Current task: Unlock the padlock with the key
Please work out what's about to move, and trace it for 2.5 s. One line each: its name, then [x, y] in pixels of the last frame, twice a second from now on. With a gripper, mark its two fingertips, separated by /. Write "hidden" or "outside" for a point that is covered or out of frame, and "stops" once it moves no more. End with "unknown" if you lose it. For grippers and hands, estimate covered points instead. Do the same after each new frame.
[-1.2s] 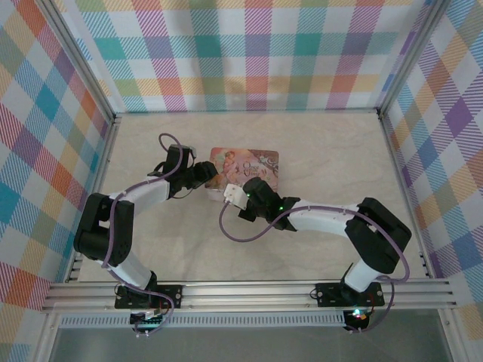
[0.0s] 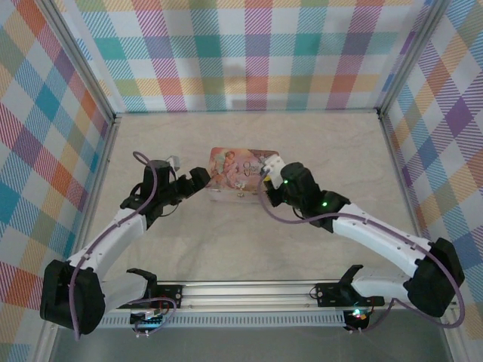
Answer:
robot's left gripper: [190, 188]/[208, 176] [195, 196]/[213, 185] [203, 200]/[221, 191] [203, 201]/[221, 191] [193, 200]/[214, 191] [144, 180]/[172, 172]
robot's right gripper: [268, 178]/[268, 178] [308, 179]/[309, 179] [312, 181]/[312, 181] [311, 186]/[314, 189] [313, 180]/[334, 192] [331, 177]/[357, 184]

